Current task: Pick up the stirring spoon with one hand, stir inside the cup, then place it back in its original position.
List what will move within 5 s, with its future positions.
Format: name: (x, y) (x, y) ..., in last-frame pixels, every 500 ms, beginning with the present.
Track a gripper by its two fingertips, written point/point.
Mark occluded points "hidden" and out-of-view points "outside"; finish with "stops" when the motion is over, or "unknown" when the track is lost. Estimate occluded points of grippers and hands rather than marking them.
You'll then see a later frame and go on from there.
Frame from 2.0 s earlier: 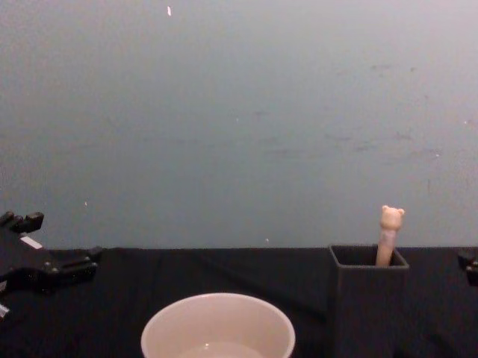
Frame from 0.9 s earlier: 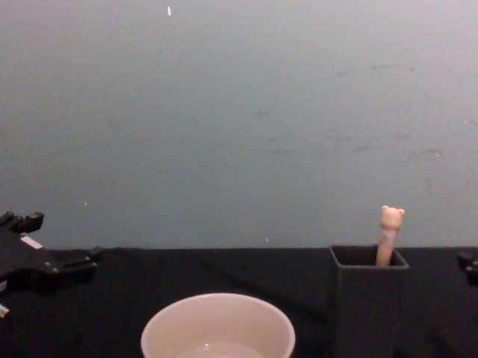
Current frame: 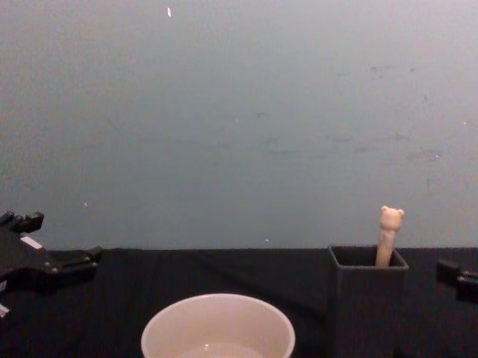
metal spoon with bear-shaped handle: (379, 287) (379, 287) (379, 287) (379, 287) (379, 287) (379, 285) (380, 282) (382, 242) (383, 176) (323, 165) (269, 223)
robot's right gripper: (445, 269)/outside (393, 245)/(436, 220) (372, 225)/(414, 208) (369, 229)/(410, 213) (371, 227)/(408, 213) (380, 223)/(400, 215) (388, 221)/(397, 218) (392, 189)/(401, 187) (403, 101)/(412, 101) (348, 81)/(358, 81) (261, 154)/(271, 150)

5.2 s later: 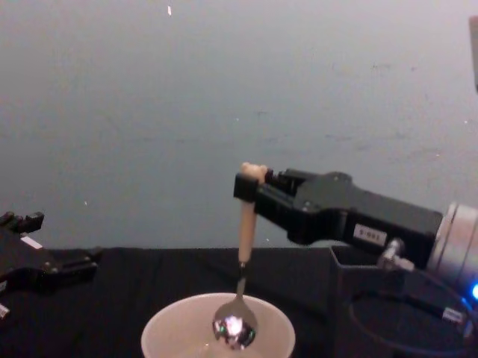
metal spoon with bear-shaped handle: (243, 258) (214, 302) (224, 295) (241, 287) (245, 303) (218, 319) (228, 303) (235, 298) (225, 319) (212, 318) (227, 306)
robot's right gripper: (243, 183)/(254, 177) (206, 234)/(216, 226) (196, 230)/(207, 223) (237, 216)/(248, 209) (239, 238)/(249, 231) (200, 251)/(210, 243) (201, 231)/(212, 224) (233, 226)/(243, 220) (214, 252)/(225, 244) (181, 256)/(193, 248) (203, 230)/(214, 224)

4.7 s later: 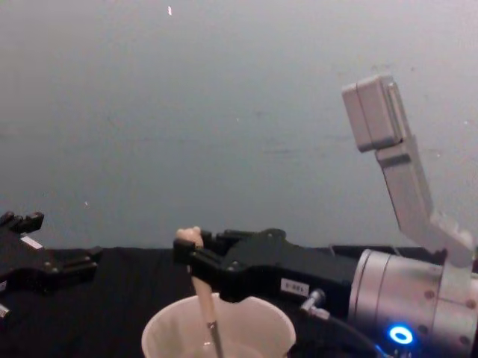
metal spoon with bear-shaped handle: (210, 315) (235, 301) (233, 305) (217, 303) (223, 284) (243, 254) (281, 198) (334, 149) (372, 152) (381, 186) (378, 233)
robot's right gripper: (183, 248)/(194, 241) (212, 228)/(223, 222) (221, 234)/(232, 228) (191, 232)/(203, 225) (207, 214)/(218, 209) (232, 181)/(243, 179) (282, 121)/(293, 123) (345, 74)/(356, 78) (389, 75)/(400, 78) (392, 110)/(403, 113) (380, 165)/(391, 166)

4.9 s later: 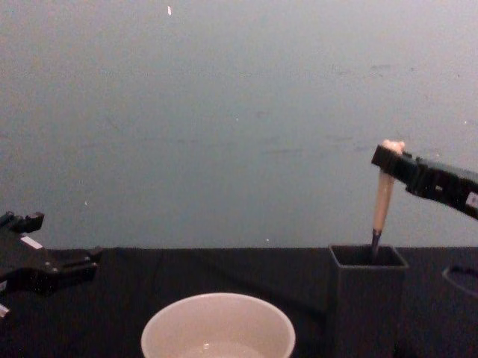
metal spoon with bear-shaped handle: (378, 227) (376, 254) (375, 267) (374, 268) (374, 277) (375, 285) (376, 289) stops
robot's right gripper: (382, 157)/(393, 159) (376, 189)/(387, 189) (374, 197)/(385, 198) (373, 199)/(384, 200) (374, 198)/(384, 199) (362, 196)/(391, 198) (353, 196)/(402, 199) (374, 157)/(427, 160) (444, 194)/outside (450, 260)/outside (449, 257)/outside

